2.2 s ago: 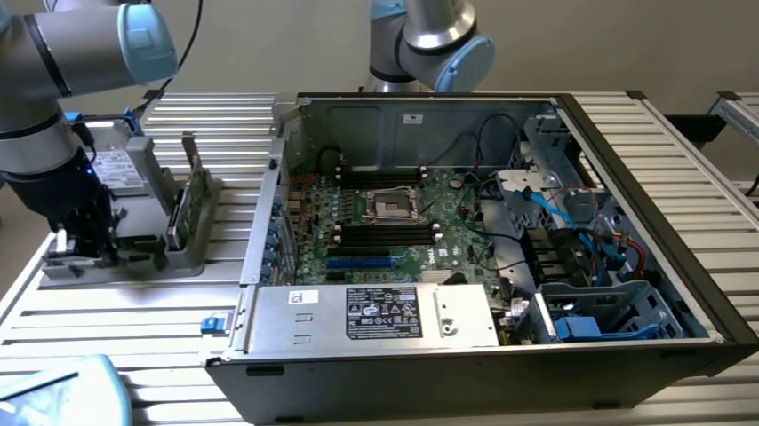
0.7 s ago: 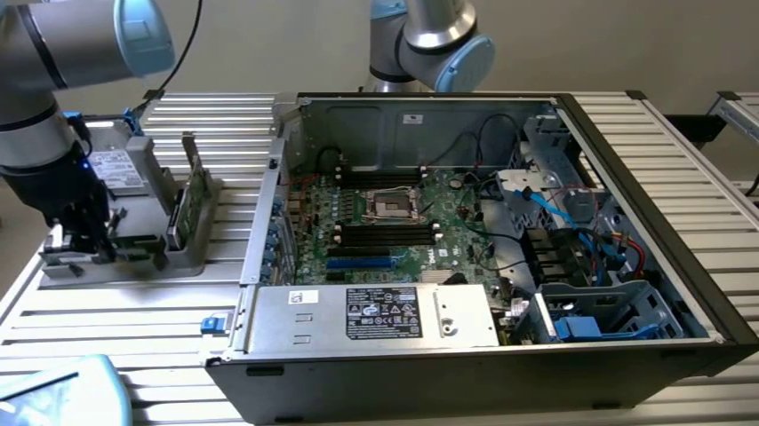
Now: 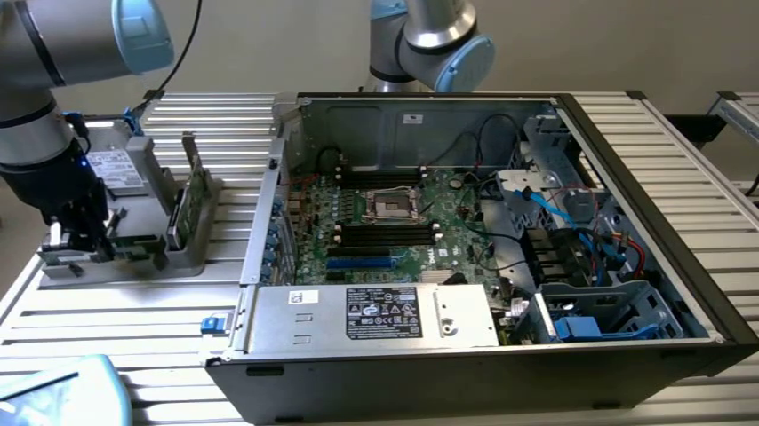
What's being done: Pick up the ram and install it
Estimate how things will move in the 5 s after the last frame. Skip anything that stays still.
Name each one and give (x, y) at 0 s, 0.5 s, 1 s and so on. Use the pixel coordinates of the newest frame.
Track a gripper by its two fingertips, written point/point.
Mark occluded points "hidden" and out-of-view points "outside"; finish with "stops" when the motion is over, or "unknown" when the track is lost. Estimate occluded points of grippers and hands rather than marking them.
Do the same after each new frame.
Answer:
green RAM stick: (94, 254) (93, 254) (92, 252) (90, 251) (86, 246) (81, 241) (73, 230) (64, 216) (55, 202) (50, 190) (45, 178)
gripper: (102, 255)/(101, 257) (101, 253)/(100, 256) (100, 252)/(99, 254) (99, 250)/(98, 253) (96, 247)/(95, 249) (90, 239)/(89, 242) (83, 229)/(82, 232) (76, 215)/(75, 218) (70, 201)/(69, 204) (66, 189)/(65, 191) (61, 176)/(60, 179)

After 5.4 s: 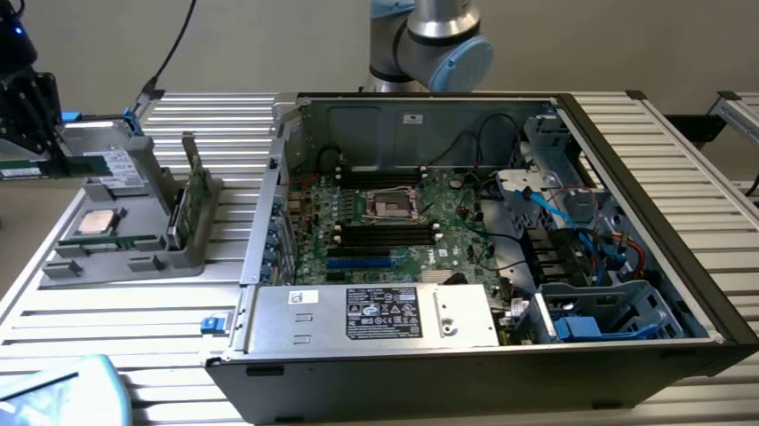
green RAM stick: (42, 168) (43, 157) (48, 150) (57, 145) (67, 143) (78, 140) (90, 138) (102, 134) (121, 131) (142, 127) (163, 124)
gripper: (58, 166)/(56, 168) (58, 157)/(57, 159) (63, 149)/(62, 151) (72, 144)/(70, 146) (82, 142)/(81, 144) (93, 139)/(92, 142) (105, 137)/(104, 139) (117, 134)/(116, 136) (136, 131)/(135, 133) (156, 128)/(156, 130) (177, 124)/(177, 126)

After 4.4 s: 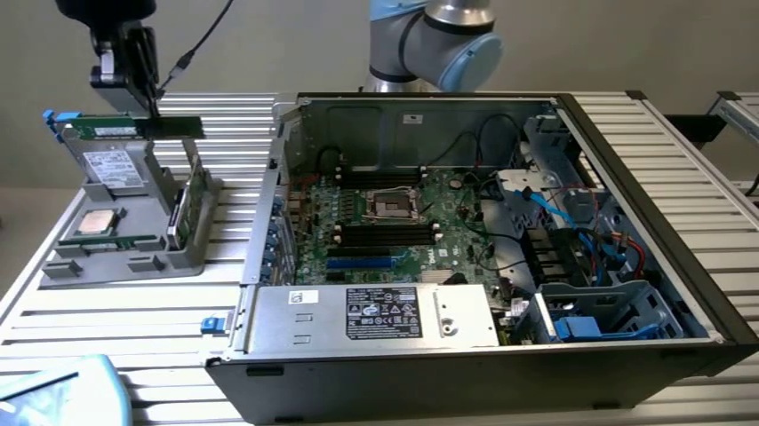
green RAM stick: (138, 128) (159, 125) (179, 121) (199, 119) (221, 118) (241, 118) (262, 117) (283, 117) (303, 117) (324, 116) (344, 116)
gripper: (152, 128)/(152, 130) (173, 125)/(173, 127) (194, 121)/(193, 123) (214, 119)/(214, 121) (235, 118)/(235, 121) (255, 118)/(255, 120) (275, 118)/(275, 120) (295, 117)/(295, 119) (315, 117)/(315, 119) (335, 117)/(335, 119) (354, 116)/(355, 119)

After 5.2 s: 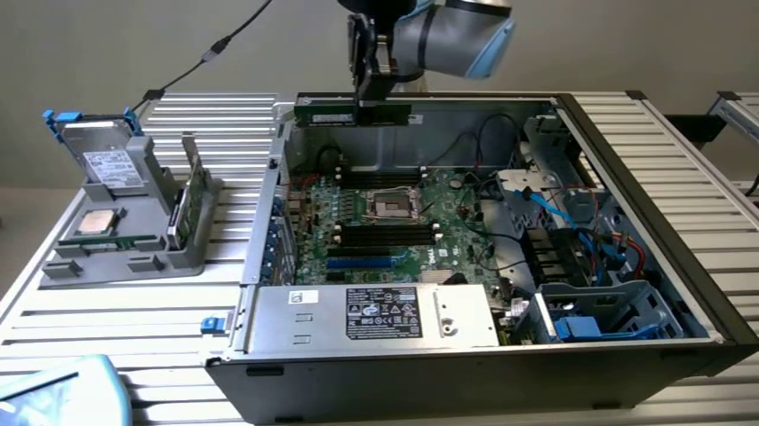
green RAM stick: (352, 116) (372, 116) (383, 117) (389, 118) (390, 121) (391, 125) (392, 128) (393, 132) (394, 137) stops
gripper: (362, 116)/(363, 118) (382, 116)/(383, 118) (398, 116)/(398, 118) (398, 118)/(398, 121) (398, 121)/(398, 123) (398, 125)/(399, 127) (400, 129)/(400, 131) (402, 133)/(403, 135) (402, 138)/(403, 140) stops

